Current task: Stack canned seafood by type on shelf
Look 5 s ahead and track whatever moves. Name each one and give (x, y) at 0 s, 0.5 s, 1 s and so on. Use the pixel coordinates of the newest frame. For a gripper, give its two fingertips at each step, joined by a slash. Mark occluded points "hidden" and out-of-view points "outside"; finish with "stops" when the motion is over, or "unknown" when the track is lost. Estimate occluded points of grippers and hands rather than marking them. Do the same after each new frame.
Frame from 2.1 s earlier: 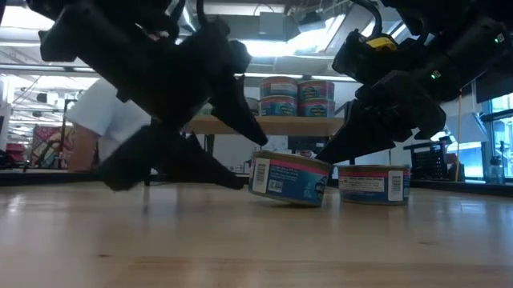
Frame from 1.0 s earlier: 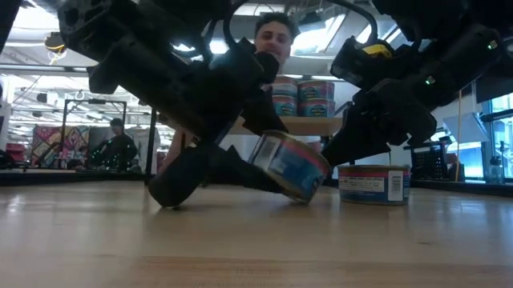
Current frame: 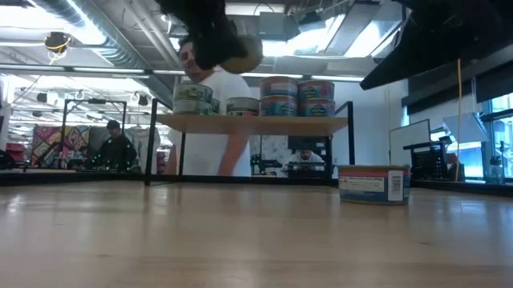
blue and pink tuna can: (240, 54) (240, 71) (239, 88) (238, 105) (235, 105) (235, 106) (235, 106) hidden (235, 106) stops
blue and pink tuna can: (374, 185) (374, 185) (374, 185) (374, 185) (374, 185) (374, 185) (376, 184) (388, 174) (395, 169) (390, 169) (403, 168)
robot's left gripper: (242, 40)/(247, 53) (242, 83)/(245, 94) (239, 93)/(242, 104) (244, 91)/(251, 104) (242, 87)/(249, 100) (269, 57)/(276, 52) (292, 138)/(302, 149) (321, 157)/(323, 183) (347, 139)/(347, 170) (359, 130)/(356, 161) (365, 141)/(358, 172)
robot's right gripper: (363, 87)/(363, 87) (366, 95)/(366, 95) (368, 100)/(367, 100) (368, 100)/(368, 100) (368, 100)/(368, 100) (391, 132)/(391, 131) (400, 169)/(399, 169) (404, 174)/(404, 174) (405, 176)/(405, 176) (401, 171)/(401, 171) (389, 149)/(389, 149)

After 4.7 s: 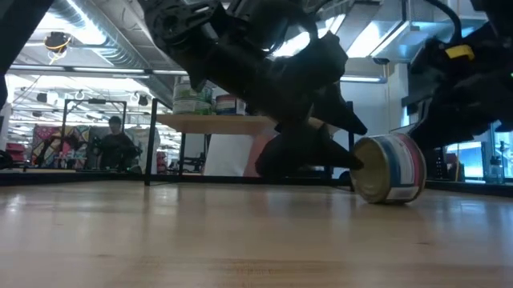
blue and pink tuna can: (388, 169) (413, 168) (458, 168) (484, 170) (494, 172) (504, 175) (477, 156) (460, 188) (457, 197) (445, 194) (436, 191)
robot's left gripper: (365, 131)/(360, 163) (359, 158)/(348, 190) (342, 136)/(341, 159) (380, 150)/(388, 158) (418, 199)/(481, 206) (451, 223)/outside (447, 229)/outside (316, 227)/(355, 247) (406, 127)/(465, 119) (393, 167)/(411, 168) (381, 180)/(391, 182)
robot's right gripper: (393, 156)/(393, 156) (381, 135)/(381, 135) (430, 141)/(429, 142) outside outside outside (461, 139)/(459, 140) (435, 147)/(433, 148) outside/(511, 117) outside outside

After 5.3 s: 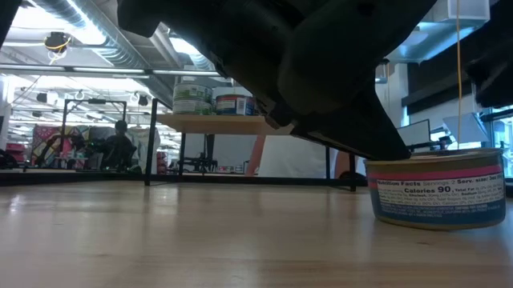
blue and pink tuna can: (435, 190) (435, 189) (433, 188) (421, 193) (402, 194) (396, 194) (393, 193) (391, 191) (388, 186) (374, 181) (361, 179)
robot's left gripper: (380, 181)/(390, 183) (380, 181)/(389, 183) (378, 180)/(388, 183) (378, 179)/(388, 182) (369, 158)/(378, 160) (357, 127)/(365, 126) (330, 160)/(333, 160) (326, 167)/(328, 168) (324, 171)/(326, 171) (313, 175)/(315, 176) (313, 175)/(315, 176)
robot's right gripper: outside/(491, 101) outside/(459, 134) outside/(461, 141) (503, 217)/(434, 166) (494, 155)/(435, 112) outside/(454, 108) outside/(454, 109) outside/(462, 133) outside/(458, 137) (443, 193)/(392, 148) (423, 209)/(380, 159)

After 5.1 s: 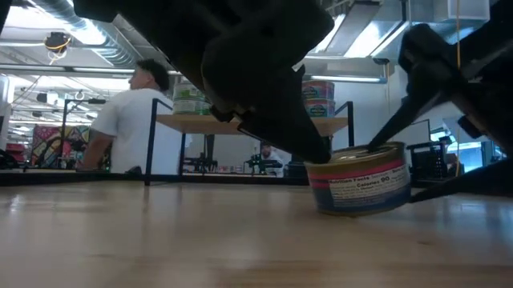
blue and pink tuna can: (358, 179) (341, 182) (324, 186) (316, 187) (317, 188) (316, 188) (306, 178) (305, 178) (305, 177) (301, 165) (300, 158)
robot's left gripper: (313, 175)/(315, 176) (311, 175)/(313, 176) (312, 173)/(314, 174) (308, 166)/(310, 167) (277, 112)/(278, 112) (280, 159)/(280, 159) (263, 169)/(263, 169) (262, 170)/(262, 170) (262, 171)/(262, 171) (260, 174)/(260, 175) (260, 176)/(260, 176)
robot's right gripper: (410, 208)/(371, 160) (383, 211)/(348, 167) (362, 199)/(344, 174) (351, 140)/(345, 122) (379, 120)/(366, 122) (376, 132)/(364, 133) (376, 131)/(364, 133) (390, 148)/(352, 137) (366, 166)/(322, 122) (355, 193)/(308, 129) (340, 188)/(289, 129)

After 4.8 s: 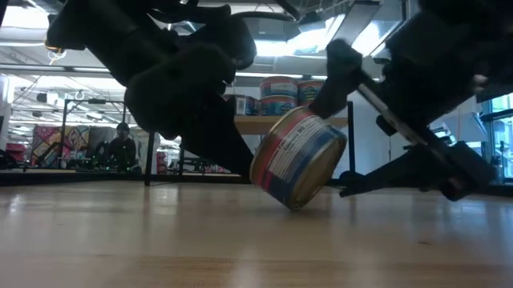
blue and pink tuna can: (298, 158) (303, 147) (300, 85) (266, 22) (231, 56) (231, 76) (233, 79) stops
robot's left gripper: (258, 177)/(258, 177) (261, 173)/(261, 173) (232, 112)/(232, 112) (136, 67)/(136, 67) (91, 96)/(91, 96) (96, 93)/(95, 93) stops
robot's right gripper: (341, 191)/(295, 131) (320, 191)/(288, 151) (307, 100)/(299, 80) (267, 28)/(271, 17) (236, 67)/(241, 56) (237, 89)/(240, 76) (238, 95)/(245, 71) (237, 90)/(246, 71) (241, 95)/(250, 78) (239, 88)/(249, 76) (239, 94)/(249, 84)

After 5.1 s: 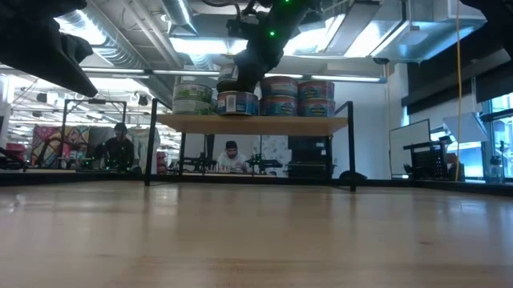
robot's left gripper: (95, 94)/(95, 94) (95, 94)/(94, 94) (95, 94)/(94, 94) (95, 94)/(94, 94) (95, 94)/(94, 94) (97, 92)/(96, 92) (126, 76)/(126, 76) (127, 94)/(127, 94) (121, 100)/(121, 100) (121, 96)/(121, 96) (116, 76)/(116, 76)
robot's right gripper: (237, 93)/(248, 85) (235, 87)/(247, 81) (239, 88)/(250, 83) (239, 86)/(249, 82) (244, 82)/(253, 75) (250, 59)/(255, 59) (278, 81)/(277, 88) (344, 102)/(341, 103) (390, 72)/(390, 73) (427, 58)/(426, 59) (445, 56)/(443, 58)

